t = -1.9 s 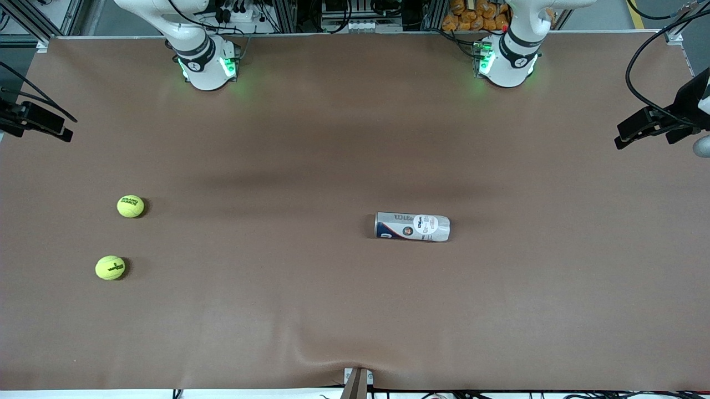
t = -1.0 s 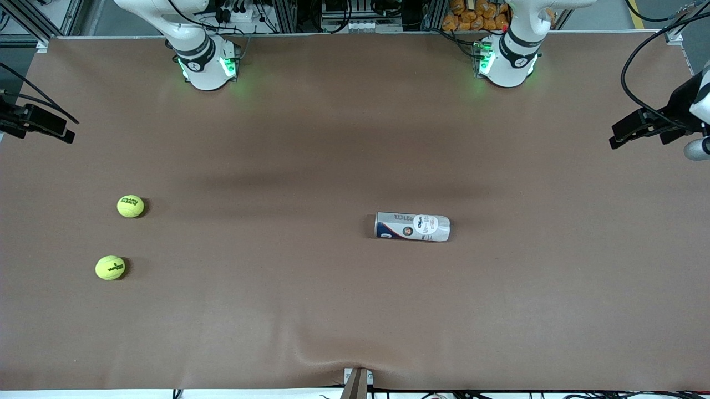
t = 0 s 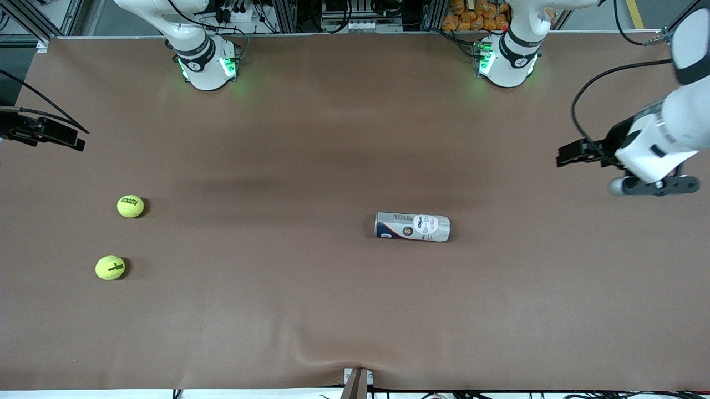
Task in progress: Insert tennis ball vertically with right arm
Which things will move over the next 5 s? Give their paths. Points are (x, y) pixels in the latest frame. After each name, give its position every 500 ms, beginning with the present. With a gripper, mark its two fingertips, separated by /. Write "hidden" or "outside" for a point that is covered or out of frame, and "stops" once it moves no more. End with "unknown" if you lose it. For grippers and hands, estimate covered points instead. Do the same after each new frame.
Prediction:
robot's left gripper: (560, 163)/(601, 162) (511, 170)/(551, 174) (456, 187)/(489, 200) (432, 192)/(450, 222) (433, 209)/(436, 241) (414, 209)/(412, 240) (418, 212)/(417, 242) (417, 213)/(415, 243) (416, 217)/(414, 246) (416, 222)/(414, 246) (410, 226)/(408, 243)
robot's right gripper: (40, 142)/(82, 147) (48, 154)/(90, 158) (70, 197)/(108, 202) (82, 221)/(117, 227) (77, 232)/(111, 238) (83, 249)/(114, 253) (90, 258)/(120, 261) (92, 261)/(121, 262) (90, 266)/(120, 265) stops

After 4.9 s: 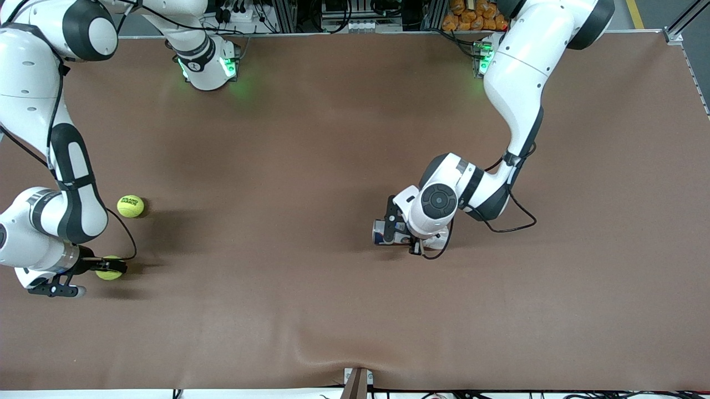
tennis ball can: (409, 233) (395, 231) (375, 223) (370, 226) (346, 215) (317, 199) (309, 194) stops
yellow tennis ball: (110, 267) (109, 268) (108, 268) (103, 268) (110, 261) (135, 248) (202, 217) (252, 192) (288, 177) (299, 175) (302, 182)
robot's left gripper: (414, 227)/(412, 244) (400, 223)/(399, 242) (384, 217)/(382, 238) (377, 224)/(375, 246) (345, 216)/(344, 238) (309, 192)/(309, 214) stops
robot's right gripper: (94, 267)/(122, 269) (96, 267)/(124, 270) (101, 269)/(121, 270) (98, 270)/(119, 272) (85, 271)/(110, 270) (126, 251)/(152, 251) (190, 220)/(217, 222) (252, 186)/(278, 192) (280, 174)/(304, 183) (290, 169)/(312, 179) (291, 175)/(312, 186)

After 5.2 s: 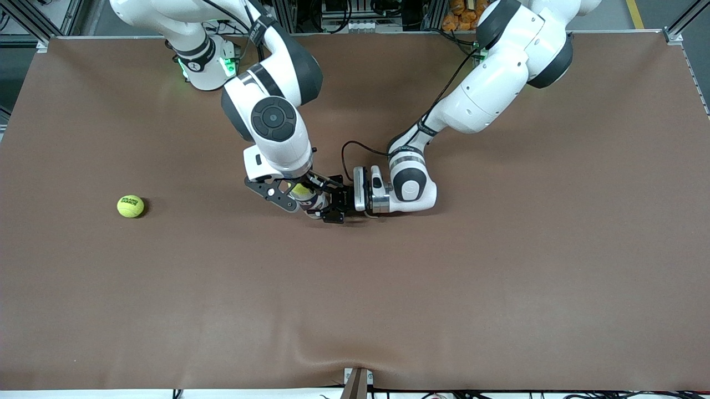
yellow tennis ball: (303, 185) (303, 187) (303, 187) (304, 186) (306, 187) (313, 202) stops
yellow tennis ball: (131, 206) (131, 206) (131, 206) (131, 206) hidden (131, 206) (131, 206) (131, 206) (130, 206) (119, 215) (127, 228)
robot's right gripper: (292, 177)/(312, 189) (287, 176)/(316, 193) (283, 178)/(312, 196) (220, 195)/(252, 211) (150, 211)/(182, 220) (111, 207)/(141, 212) (108, 201)/(135, 206) (115, 201)/(141, 206) (121, 201)/(140, 204) (114, 209)/(132, 212) (113, 224)/(134, 225)

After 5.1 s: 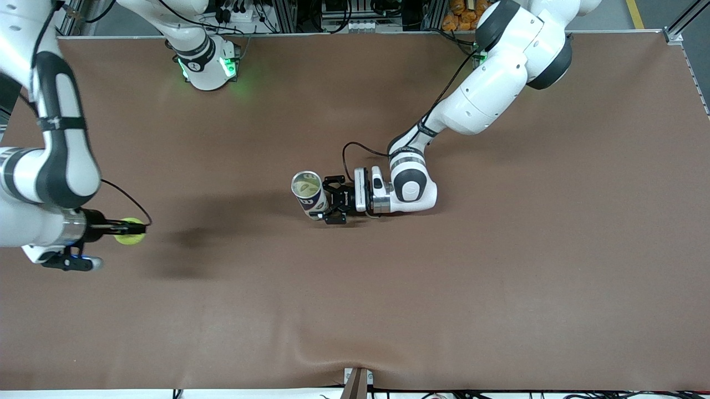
yellow tennis ball: (130, 231) (202, 212) (269, 188) (302, 183) (305, 185) (306, 186) (309, 190) stops
robot's left gripper: (309, 191)/(309, 214) (309, 191)/(309, 214) (309, 191)/(309, 214) (309, 191)/(309, 214) (309, 191)/(309, 214) (309, 191)/(309, 214) (314, 189)/(314, 216) (322, 192)/(323, 220) (344, 186)/(346, 215) (385, 187)/(383, 217) (437, 185)/(431, 217)
robot's right gripper: (121, 226)/(142, 228) (196, 206)/(219, 212) (261, 181)/(283, 190) (292, 172)/(314, 181) (294, 176)/(316, 185) (290, 174)/(320, 187) (271, 180)/(302, 193) (203, 193)/(236, 202) (152, 182)/(186, 186) (78, 155)/(118, 153) (47, 132)/(92, 129)

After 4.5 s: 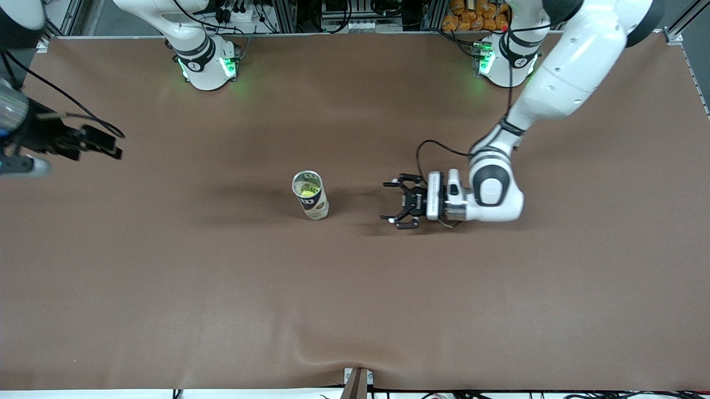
robot's left gripper: (382, 186)/(380, 217) (433, 185)/(427, 217) (488, 183)/(481, 217) (513, 182)/(506, 216) (545, 170)/(547, 204) (581, 136)/(608, 162) (598, 95)/(644, 105) (621, 76)/(671, 80) (621, 114)/(671, 118) (620, 118)/(668, 115) (619, 123)/(667, 121)
robot's right gripper: (82, 157)/(121, 156) (48, 132)/(92, 129) (45, 135)/(90, 133) (45, 140)/(89, 142) stops

